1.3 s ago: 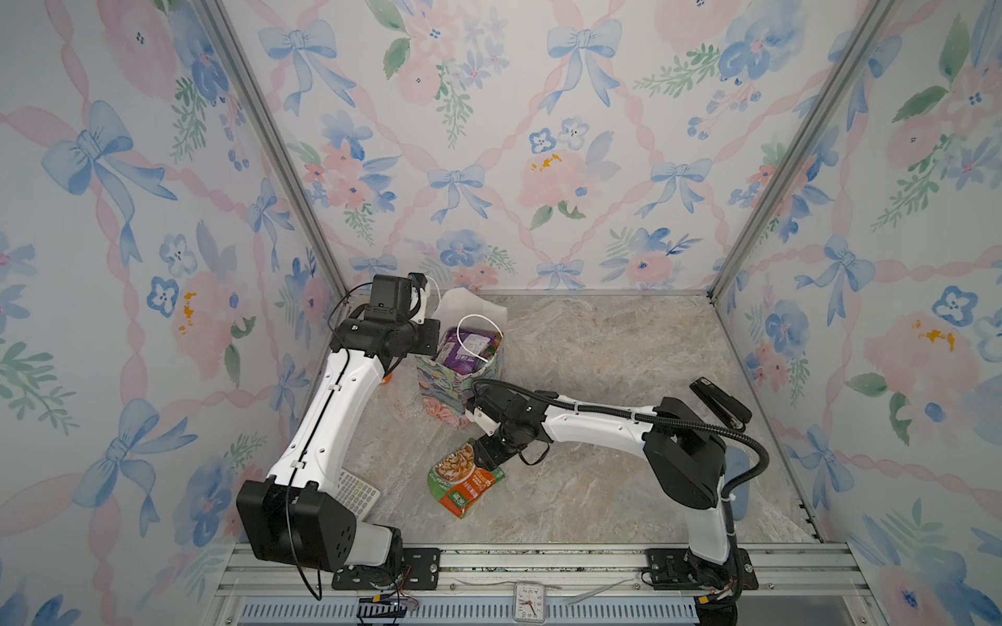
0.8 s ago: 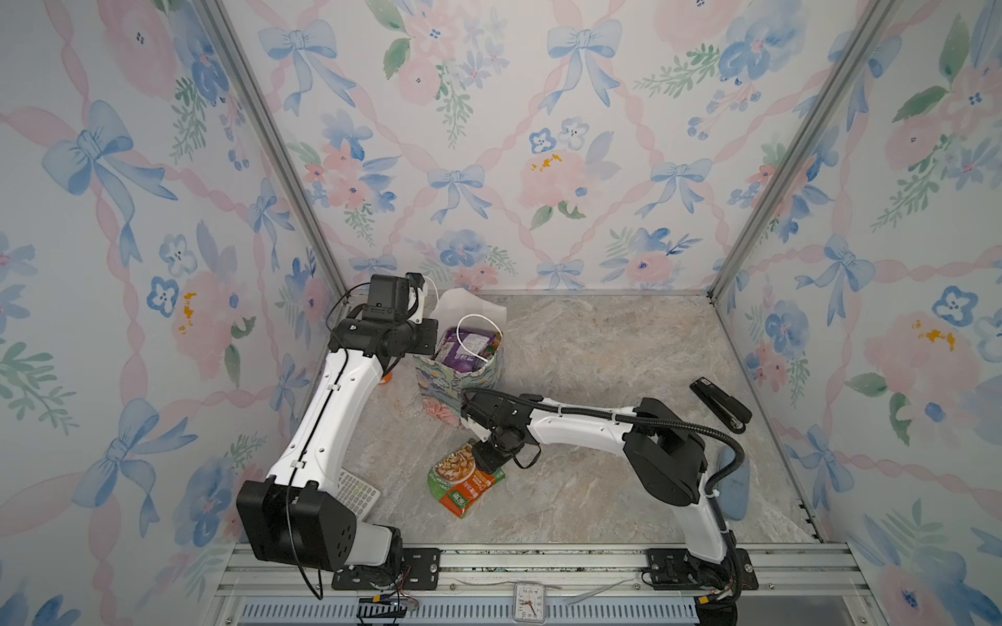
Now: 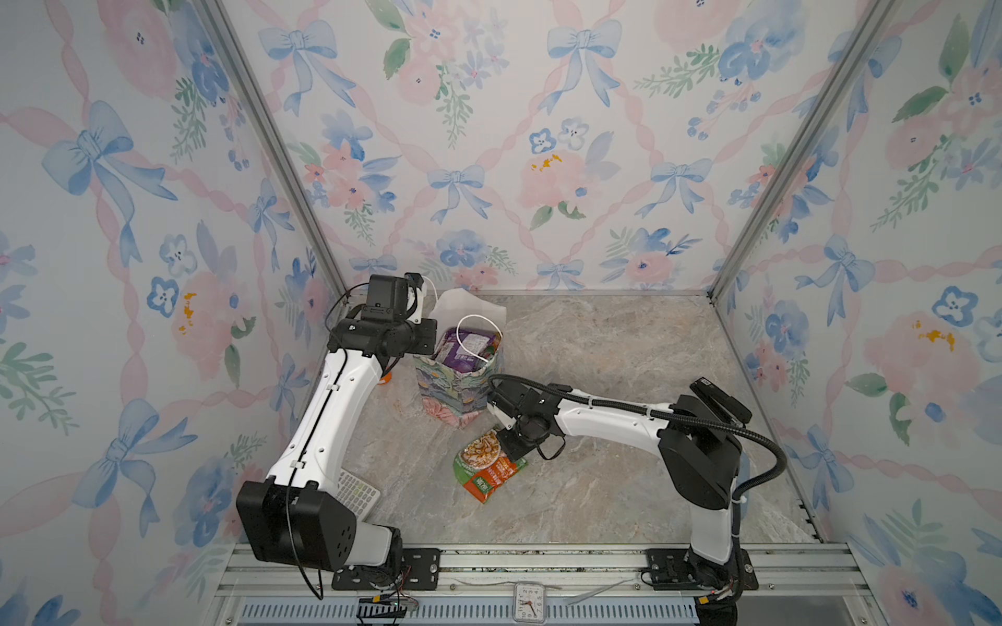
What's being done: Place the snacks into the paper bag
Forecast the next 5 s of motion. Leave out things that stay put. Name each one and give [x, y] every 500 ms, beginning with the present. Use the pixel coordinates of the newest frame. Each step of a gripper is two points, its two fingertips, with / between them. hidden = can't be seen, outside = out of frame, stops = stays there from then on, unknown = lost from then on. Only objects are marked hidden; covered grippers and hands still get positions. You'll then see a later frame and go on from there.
green and orange snack packet: [488, 465] [524, 416] [541, 360] [530, 283] [499, 268] [472, 289] [467, 313] [465, 326] [465, 332] [465, 338] [465, 344]
robot's right gripper: [510, 448]/[511, 448] [543, 408]/[544, 408] [570, 351]/[572, 351] [569, 272]/[571, 271] [524, 257]/[525, 256] [492, 286]/[492, 285] [486, 304]/[486, 303] [481, 317]/[481, 317] [482, 314]/[482, 313] [488, 320]/[488, 320] [479, 317]/[501, 297]

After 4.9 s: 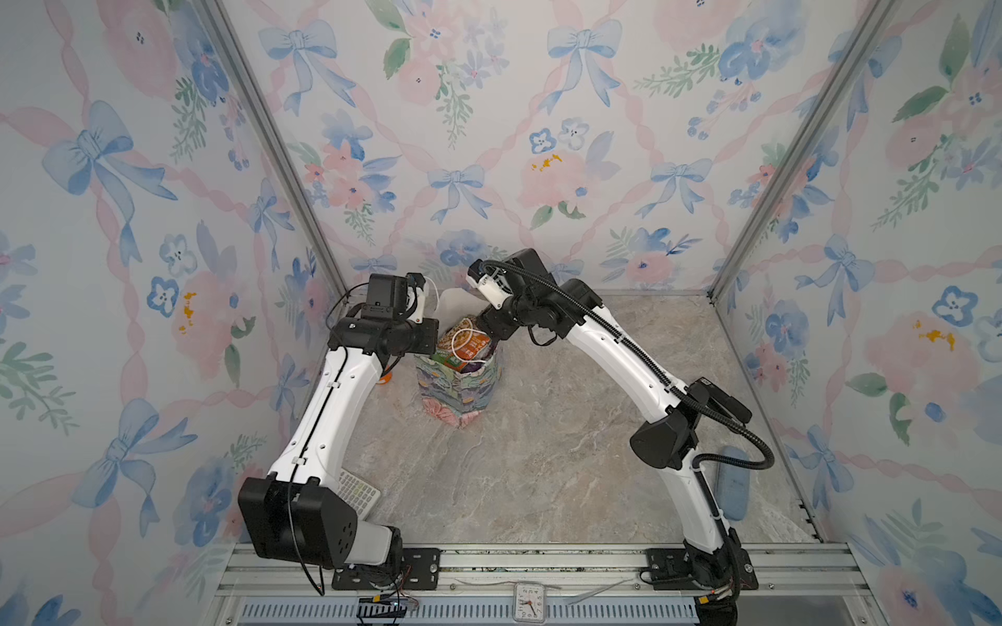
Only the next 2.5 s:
robot's left gripper: [430, 334]/[431, 334] [431, 329]/[436, 329] [413, 323]/[452, 324] [380, 333]/[426, 331] [378, 380]/[420, 374] [373, 397]/[414, 390]
robot's right gripper: [477, 324]/[497, 304] [513, 285]/[550, 269] [542, 286]/[578, 277] [582, 306]/[620, 301] [628, 369]/[669, 365] [643, 387]/[682, 387]

